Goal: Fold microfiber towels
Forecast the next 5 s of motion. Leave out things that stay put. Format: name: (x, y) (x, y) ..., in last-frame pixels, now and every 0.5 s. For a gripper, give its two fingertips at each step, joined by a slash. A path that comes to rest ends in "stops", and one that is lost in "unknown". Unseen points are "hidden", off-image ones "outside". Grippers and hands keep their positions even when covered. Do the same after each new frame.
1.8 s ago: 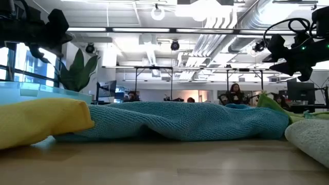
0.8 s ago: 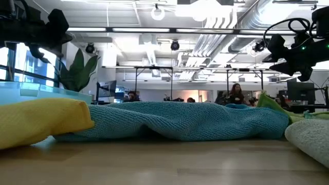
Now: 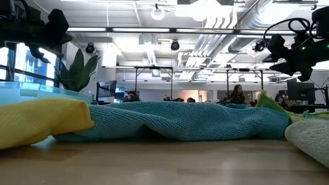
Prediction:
robot's left gripper: (72, 39)/(73, 38) (72, 39)/(73, 38) (72, 39)/(73, 38) (73, 38)/(74, 38) (76, 37)/(76, 36) (73, 13)/(72, 12) outside outside outside outside outside

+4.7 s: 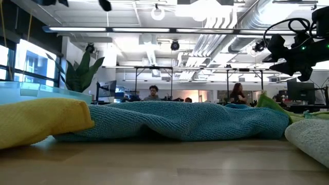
robot's left gripper: outside outside outside outside outside outside outside (206, 16)/(211, 5) (197, 29)/(204, 15) (180, 74)/(187, 63) (173, 98)/(175, 98)

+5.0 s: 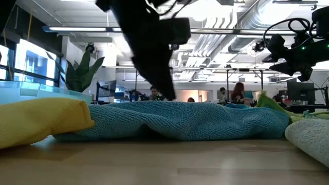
teal microfiber towel: (172, 121) (172, 121) (172, 121) (172, 121) (172, 121) (172, 121) (172, 121) (172, 121) (172, 121) (171, 121) (165, 114)
robot's left gripper: (173, 98)/(175, 98) (174, 115)/(178, 115) (170, 118)/(174, 119) (173, 103)/(177, 100) (157, 89)/(162, 86) (134, 92)/(141, 84) (127, 111)/(131, 101) (124, 117)/(126, 103) (128, 116)/(129, 110) (127, 114)/(127, 114) (128, 84)/(128, 84)

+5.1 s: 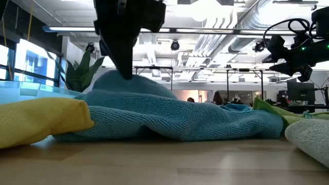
teal microfiber towel: (163, 113) (165, 100) (166, 87) (166, 80) (165, 77) (176, 70) (184, 63) (182, 62) (188, 53) (192, 49) (194, 49)
robot's left gripper: (128, 78)/(128, 78) (140, 43)/(140, 43) (163, 3)/(163, 3) (173, 7)/(173, 7) (174, 10)/(174, 10) outside outside outside outside outside outside
robot's right gripper: (261, 62)/(268, 68) (261, 62)/(268, 68) (261, 62)/(268, 68) (261, 62)/(268, 68) (261, 62)/(268, 68) (260, 46)/(262, 56) (258, 11)/(253, 25) outside/(251, 11) (245, 10)/(239, 26) (248, 2)/(236, 18) outside/(240, 16)

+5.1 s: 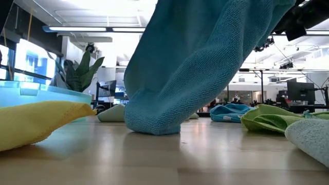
teal microfiber towel: (194, 49) (194, 49) (194, 50) (185, 52) (175, 54) (166, 57) (165, 58) (165, 59) (165, 58) (162, 59) (148, 61)
robot's right gripper: outside/(236, 19) (250, 13)/(233, 33) (252, 14)/(251, 15) (230, 15)/(230, 15) outside outside outside outside outside (211, 6)/(211, 6) (220, 1)/(220, 1)

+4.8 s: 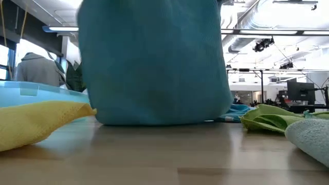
teal microfiber towel: (153, 59) (149, 65) (159, 77) (171, 94) (178, 97) (169, 80) (160, 63) (166, 73) (171, 98) (172, 109) (172, 113)
robot's left gripper: outside outside (66, 25)/(66, 25) (114, 41)/(114, 41) (153, 60)/(153, 60) (134, 35)/(134, 35) outside outside (130, 60)/(130, 60) (130, 86)/(130, 86) (130, 87)/(130, 87)
robot's right gripper: (218, 0)/(218, 0) (234, 16)/(234, 16) (250, 40)/(250, 40) (260, 74)/(260, 74) (244, 96)/(244, 96) (249, 51)/(249, 51) outside (314, 12)/(314, 12) (254, 78)/(254, 78) (219, 87)/(219, 87) (212, 108)/(212, 108)

